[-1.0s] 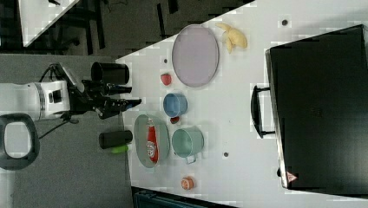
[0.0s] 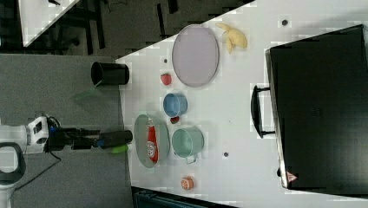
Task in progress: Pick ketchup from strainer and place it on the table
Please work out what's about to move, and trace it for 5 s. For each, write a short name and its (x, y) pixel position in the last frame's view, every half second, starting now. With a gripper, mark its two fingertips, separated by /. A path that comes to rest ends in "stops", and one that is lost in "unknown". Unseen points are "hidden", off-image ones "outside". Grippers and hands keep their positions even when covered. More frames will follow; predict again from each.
red ketchup bottle: (152, 142) (152, 142) (152, 142) (152, 142) (152, 141) (151, 142) (143, 141) (116, 130) (150, 112) (184, 99) (202, 110)
black robot gripper: (106, 137)/(111, 143) (119, 141)/(124, 145) (133, 146)/(137, 148) (144, 148)/(148, 150) (152, 147)/(155, 149) (154, 148)/(158, 150) (146, 147)/(150, 150) (118, 137)/(122, 141) (149, 118)/(157, 124) (180, 105)/(190, 113) (199, 116)/(208, 124)

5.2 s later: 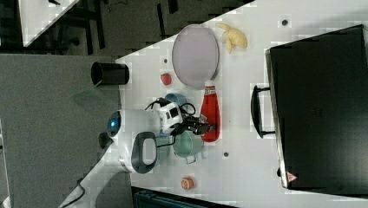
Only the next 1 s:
red ketchup bottle: (210, 114) (219, 114) (226, 114)
black robot gripper: (207, 121)/(216, 128) (194, 112)/(207, 121) (185, 105)/(201, 115)

